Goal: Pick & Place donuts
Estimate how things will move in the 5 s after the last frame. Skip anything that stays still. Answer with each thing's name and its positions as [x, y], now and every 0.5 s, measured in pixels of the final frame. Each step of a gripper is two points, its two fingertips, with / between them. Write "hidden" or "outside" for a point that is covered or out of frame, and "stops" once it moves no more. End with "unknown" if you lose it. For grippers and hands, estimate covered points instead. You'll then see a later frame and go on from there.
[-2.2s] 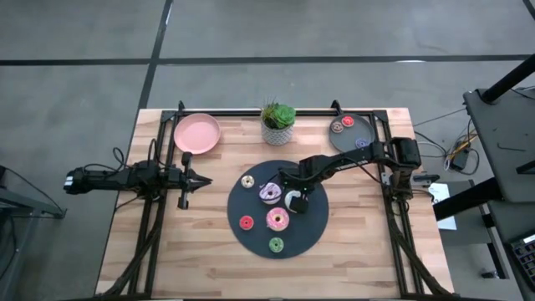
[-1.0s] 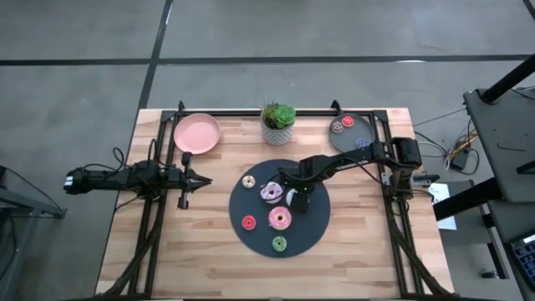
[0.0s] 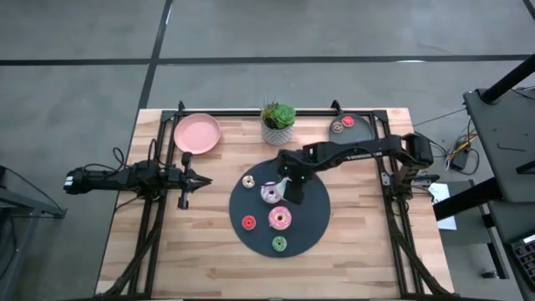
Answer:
white frosted donut: [285, 188] [274, 180] [260, 175] [257, 173] stops
robot's left gripper: [212, 183]/[212, 183] [212, 183]/[212, 183] [212, 183]/[212, 183] [212, 183]/[212, 183] [212, 183]/[212, 183] [205, 172]/[205, 172] [189, 161]/[189, 161] [200, 160]/[200, 160] [208, 163]/[208, 163] [214, 165]/[214, 165] [219, 167]/[218, 168]
robot's right gripper: [287, 187]/[289, 181] [275, 178]/[277, 172] [262, 172]/[263, 166] [256, 169]/[257, 163] stops

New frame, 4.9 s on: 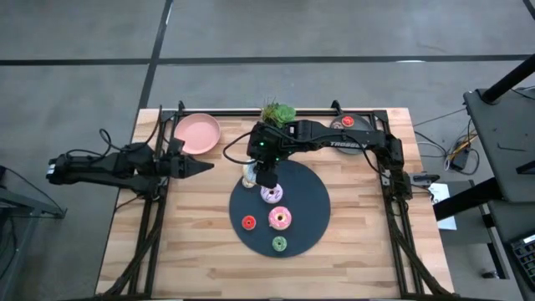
robot's left gripper: [218, 167]/[218, 168] [221, 169]/[221, 170] [226, 169]/[226, 172] [228, 169]/[228, 171] [234, 170]/[235, 171] [238, 167]/[239, 168] [244, 170]/[246, 171] [247, 169]/[251, 170] [242, 167]/[246, 168] [244, 165]/[248, 166] [246, 163]/[251, 164]

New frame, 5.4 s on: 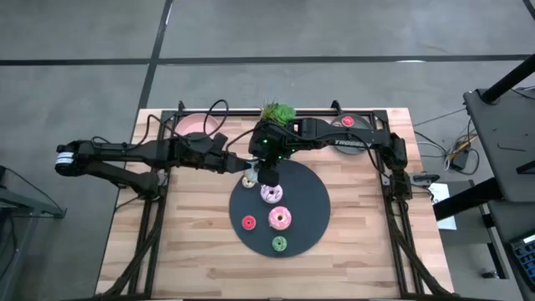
robot's right gripper: [256, 166]/[256, 160] [255, 166]/[256, 160] [255, 166]/[256, 160] [255, 166]/[256, 160] [255, 166]/[256, 160] [255, 166]/[256, 160] [255, 166]/[256, 160] [256, 166]/[256, 160] [256, 169]/[257, 157] [258, 165]/[260, 150] [266, 157]/[268, 143]

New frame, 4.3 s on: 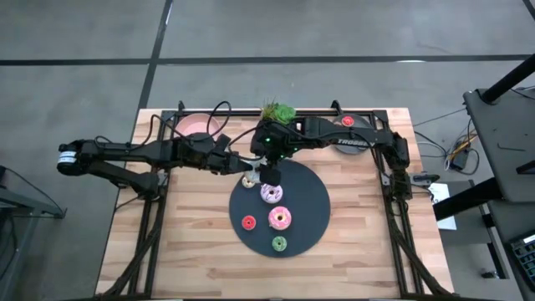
white frosted donut: [255, 170] [256, 165] [245, 156] [222, 141] [202, 130] [198, 131] [194, 129] [194, 117] [194, 111] [198, 113] [199, 120]
robot's left gripper: [251, 166]/[253, 166] [251, 162]/[253, 161] [240, 154]/[244, 153] [215, 140]/[219, 139] [195, 129]/[199, 127] [187, 129]/[191, 126] [191, 129]/[195, 127] [190, 117]/[193, 115] [190, 110]/[193, 107] [194, 110]/[198, 107] [196, 120]/[198, 117]
robot's right gripper: [256, 170]/[258, 155] [263, 159]/[265, 144] [270, 159]/[272, 145] [271, 160]/[273, 146] [271, 160]/[273, 146] [271, 160]/[273, 146] [271, 160]/[273, 146] [271, 159]/[273, 145] [272, 155]/[274, 141] stops

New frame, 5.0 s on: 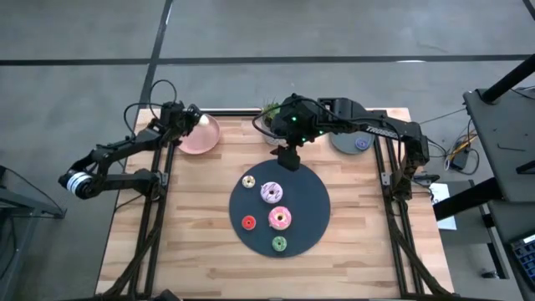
robot's left gripper: [196, 119]/[198, 116] [194, 119]/[196, 116] [191, 120]/[193, 116] [194, 121]/[196, 117] [194, 121]/[196, 117] [193, 122]/[196, 117] [196, 125]/[200, 118] [195, 128]/[199, 121] [191, 130]/[195, 123] [190, 134]/[194, 127] [196, 130]/[201, 124]

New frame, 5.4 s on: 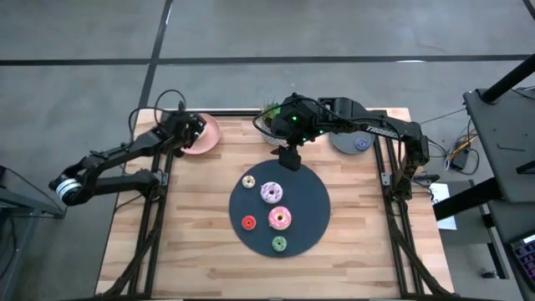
robot's left gripper: [198, 133]/[203, 127] [202, 135]/[202, 135] [202, 137]/[202, 137] [200, 137]/[200, 137] [197, 134]/[197, 134] [196, 134]/[196, 134] [199, 134]/[199, 134] [213, 111]/[213, 111] [226, 107]/[226, 107] [230, 121]/[230, 121] [233, 140]/[233, 140]
robot's right gripper: [272, 152]/[274, 138] [272, 152]/[274, 138] [272, 152]/[274, 138] [272, 152]/[274, 138] [272, 152]/[274, 138] [272, 152]/[274, 138] [272, 152]/[274, 138] [272, 152]/[274, 138] [275, 152]/[276, 139] [285, 148]/[287, 135] [295, 149]/[297, 136]

